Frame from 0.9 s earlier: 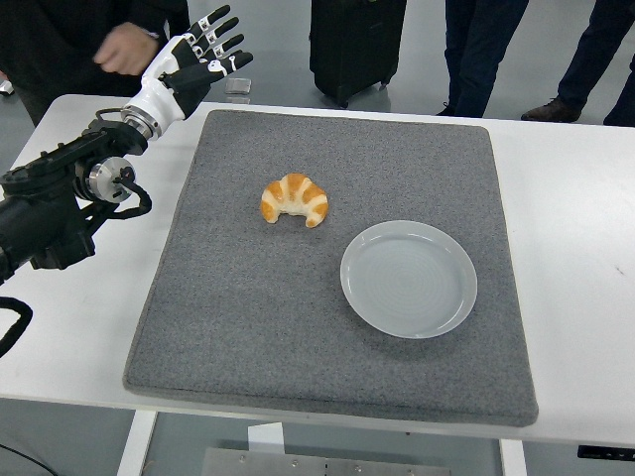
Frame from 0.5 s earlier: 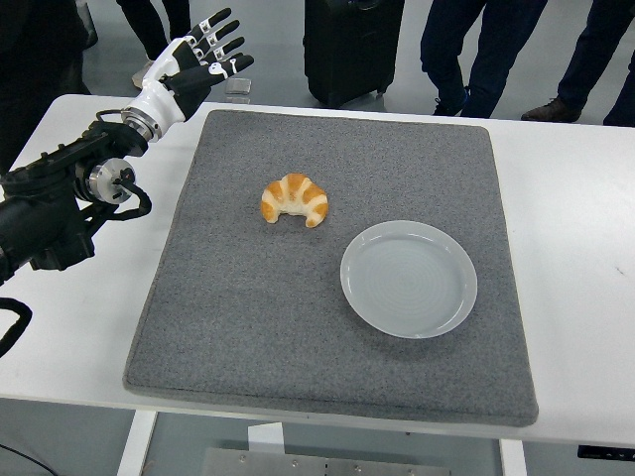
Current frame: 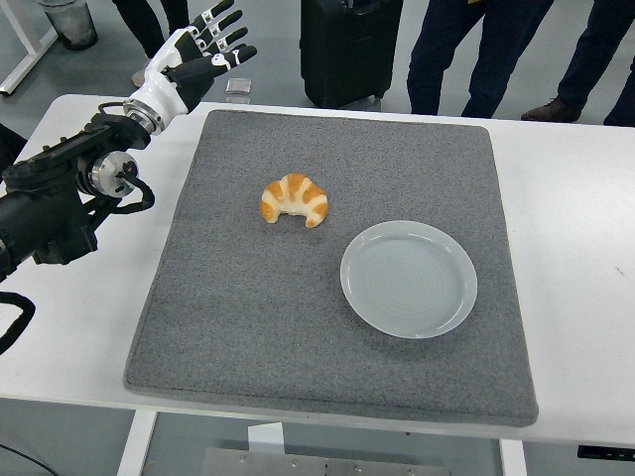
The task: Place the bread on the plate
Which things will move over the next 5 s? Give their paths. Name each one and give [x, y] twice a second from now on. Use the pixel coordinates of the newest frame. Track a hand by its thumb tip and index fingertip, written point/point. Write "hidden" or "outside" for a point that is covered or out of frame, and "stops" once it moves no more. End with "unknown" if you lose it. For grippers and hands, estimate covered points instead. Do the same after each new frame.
croissant bread: [295, 199] [295, 199] [295, 199] [295, 199] [295, 199] [295, 199] [295, 199] [295, 199] [299, 207] [292, 193] [245, 134]
black and white robot hand: [256, 50]/[247, 30] [256, 47]/[247, 26] [253, 20]/[241, 1] [292, 107]/[302, 35] [293, 193]/[318, 118] [292, 210]/[315, 137] [300, 218]/[320, 148] [306, 226]/[327, 162] [311, 225]/[328, 193] [305, 209]/[321, 179] [260, 148]/[273, 118]

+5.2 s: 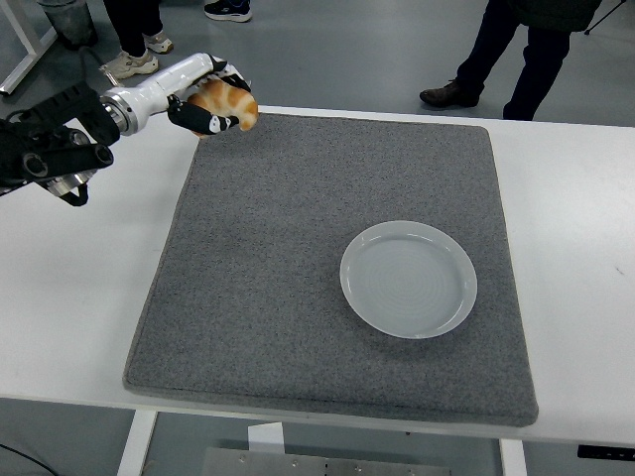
croissant bread: [223, 107] [229, 2] [383, 39] [454, 151] [421, 255] [400, 269] [407, 278] [408, 279] [408, 273] [410, 267] [410, 264]
black and white robot hand: [238, 121]/[250, 90] [246, 2]/[257, 0] [396, 63]/[422, 26] [467, 175]/[500, 144] [429, 272]/[462, 252] [408, 285]/[439, 265] [415, 293]/[445, 274] [416, 295]/[446, 274] [415, 294]/[452, 261] [408, 286]/[457, 228] [392, 206]/[428, 127]

